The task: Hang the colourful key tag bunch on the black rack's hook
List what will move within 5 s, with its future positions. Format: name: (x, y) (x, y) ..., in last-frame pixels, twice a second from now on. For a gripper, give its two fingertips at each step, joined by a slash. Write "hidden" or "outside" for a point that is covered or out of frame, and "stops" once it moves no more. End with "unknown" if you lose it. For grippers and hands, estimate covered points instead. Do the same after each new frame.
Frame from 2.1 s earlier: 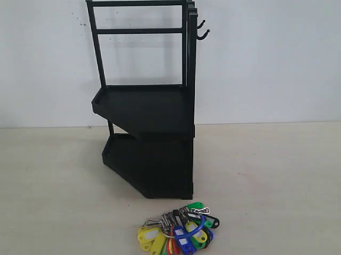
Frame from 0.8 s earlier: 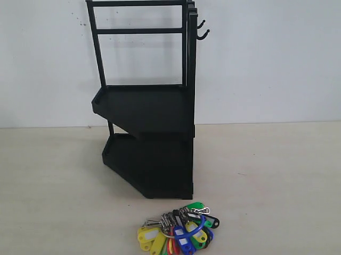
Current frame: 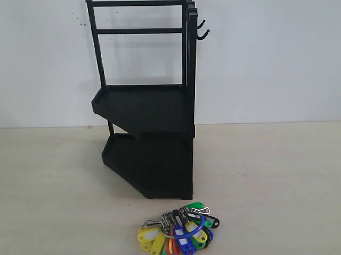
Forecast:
colourful key tag bunch: (178, 230) (178, 230) (178, 230) (178, 230) (178, 230) (178, 230) (178, 230) (177, 230) (174, 229) (169, 226) (172, 218)
robot's right gripper: outside outside (273, 177)/(273, 177) (236, 225)/(236, 225) (206, 208)/(218, 219) (185, 219)/(202, 240) (185, 219)/(201, 240) (190, 214)/(205, 234) (182, 211)/(196, 230) (186, 217)/(188, 219) (182, 194)/(184, 196)

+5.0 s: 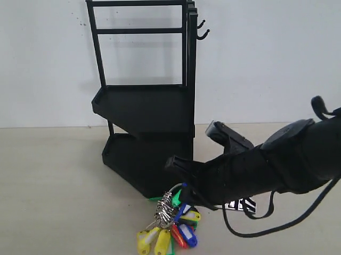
colourful key tag bunch: (169, 222) (212, 163) (255, 105) (259, 112) (254, 135) (251, 146) (250, 149) (248, 151) (245, 130) (236, 104) (228, 89)
robot's right gripper: (183, 198)/(185, 199) (230, 119)/(233, 120) (297, 49)/(300, 50) (283, 105)/(286, 106) (280, 112)/(283, 111) (278, 116)/(281, 115) (286, 115)/(289, 114) (279, 105)/(282, 104) (255, 72)/(258, 71) (257, 33)/(260, 32) (241, 40)/(244, 39)

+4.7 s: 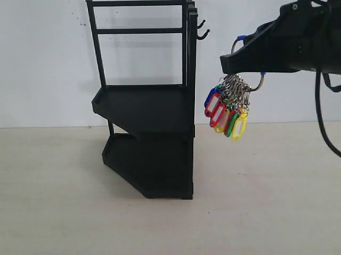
colourful key tag bunch: (233, 93) (225, 86) (214, 77) (210, 80) (214, 81) (219, 83) (226, 83) (219, 83) (220, 79) (216, 78) (207, 85)
robot's right gripper: (246, 44)/(249, 43) (234, 40)/(237, 39) (224, 30)/(227, 29) (214, 35)/(217, 34) (210, 28)/(212, 27) (215, 29)/(218, 29) (223, 28)/(226, 27) (209, 27)/(212, 26) (209, 27)/(212, 26) (207, 12)/(210, 11) (190, 25)/(193, 24)

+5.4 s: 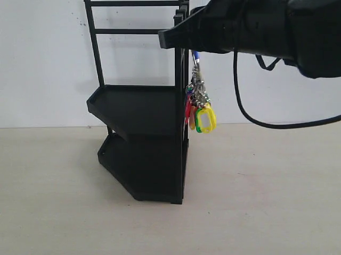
colourful key tag bunch: (199, 91) (194, 92) (189, 93) stops
robot's right gripper: (183, 29)/(194, 26) outside outside (337, 97)/(338, 97) (329, 120)/(329, 120) outside outside outside outside outside outside

